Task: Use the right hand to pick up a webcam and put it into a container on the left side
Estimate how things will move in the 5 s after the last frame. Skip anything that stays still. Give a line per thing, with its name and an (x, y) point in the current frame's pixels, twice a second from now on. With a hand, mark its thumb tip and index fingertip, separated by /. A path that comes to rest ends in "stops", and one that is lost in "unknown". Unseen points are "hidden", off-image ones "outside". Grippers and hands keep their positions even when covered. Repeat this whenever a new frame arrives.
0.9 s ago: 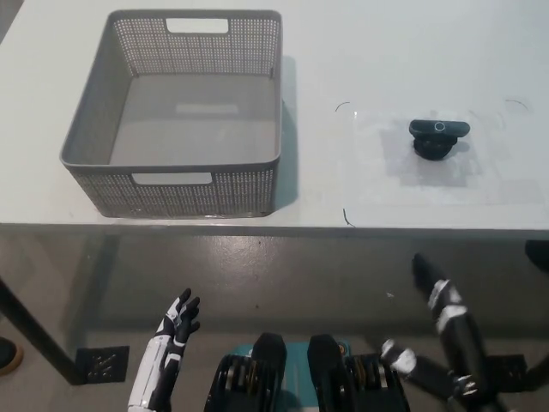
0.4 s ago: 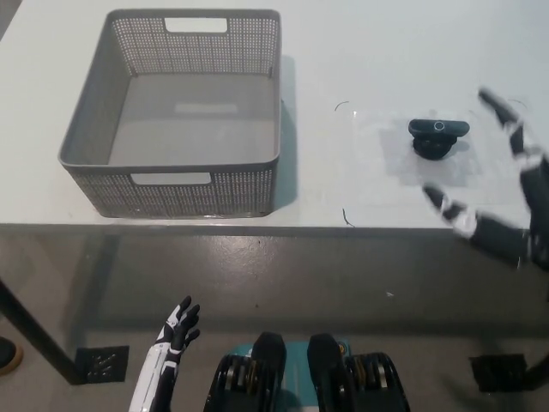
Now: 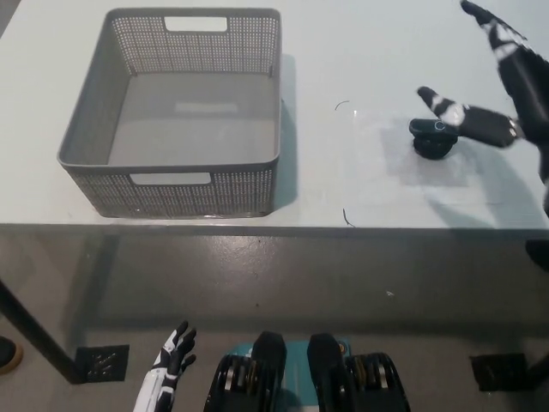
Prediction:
black webcam: (439, 138) (439, 138) (439, 138) (439, 138) (439, 138) (441, 140) (445, 133) (439, 116) hidden hidden hidden
left robot hand: (194, 357)/(186, 323) (194, 360)/(185, 325) (194, 360)/(185, 325) (193, 358)/(185, 324) (193, 355)/(184, 320) (191, 351)/(183, 317) (191, 346)/(182, 312) (191, 340)/(183, 306) stops
right robot hand: (419, 90)/(463, 3) (389, 76)/(415, 12) (416, 111)/(441, 66) (413, 128)/(437, 85) (410, 141)/(432, 100) (418, 154)/(439, 116) (427, 150)/(448, 116) (419, 130)/(438, 96) (408, 49)/(428, 34) outside (163, 8)/(183, 0)

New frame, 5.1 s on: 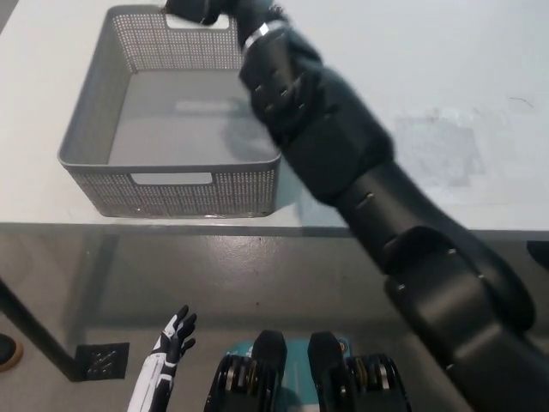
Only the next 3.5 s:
black webcam: hidden (174, 58) (202, 106) (214, 167) (243, 166) stops
left robot hand: (194, 341)/(186, 306) (198, 340)/(192, 306) (201, 328)/(196, 294) (201, 324)/(197, 290) (202, 324)/(198, 291) (201, 327)/(198, 293) (199, 329)/(197, 295) (194, 333)/(191, 299)
right robot hand: (163, 8)/(183, 0) (155, 76)/(170, 29) (185, 124)/(197, 81) (171, 139)/(185, 81) (156, 51)/(184, 5) outside (403, 58)/(470, 0) (434, 223)/(494, 158)

